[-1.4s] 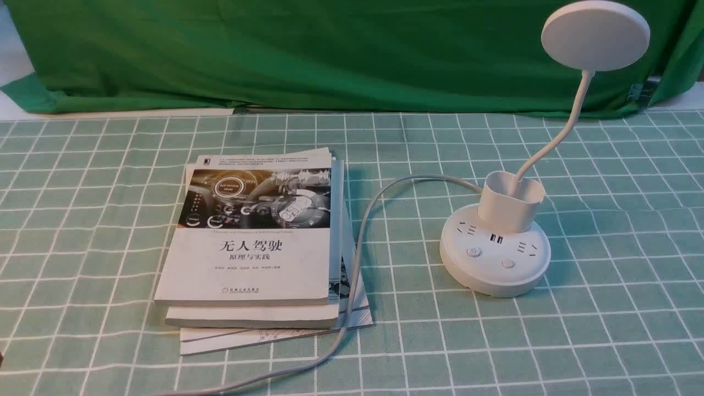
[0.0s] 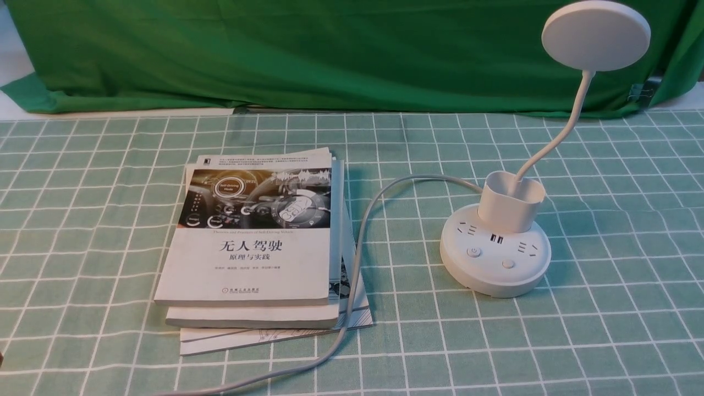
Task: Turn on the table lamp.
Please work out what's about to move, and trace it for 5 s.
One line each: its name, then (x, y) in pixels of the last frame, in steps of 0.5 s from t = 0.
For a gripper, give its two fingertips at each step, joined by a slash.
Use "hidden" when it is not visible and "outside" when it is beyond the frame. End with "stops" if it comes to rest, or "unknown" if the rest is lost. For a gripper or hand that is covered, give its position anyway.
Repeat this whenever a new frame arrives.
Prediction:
robot's right gripper: outside outside outside outside outside outside outside (574, 270)/(577, 269) (518, 260)/(520, 259) (510, 259)/(512, 258) (507, 264)/(509, 263)

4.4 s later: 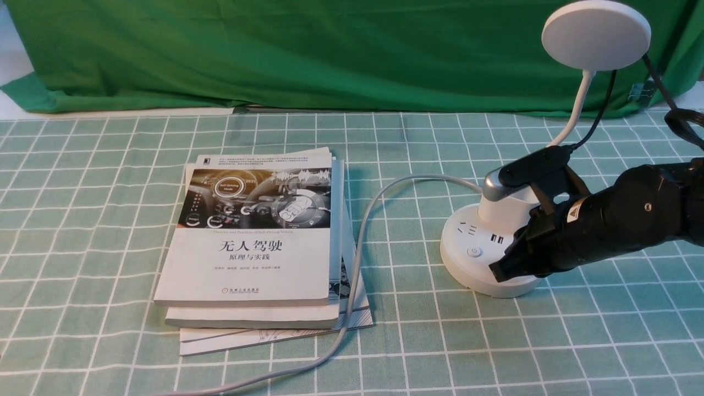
robot's right gripper: (511, 255)/(513, 254) (508, 261)/(510, 260) (517, 257)/(519, 256) (630, 215)/(635, 214) outside outside outside outside stops

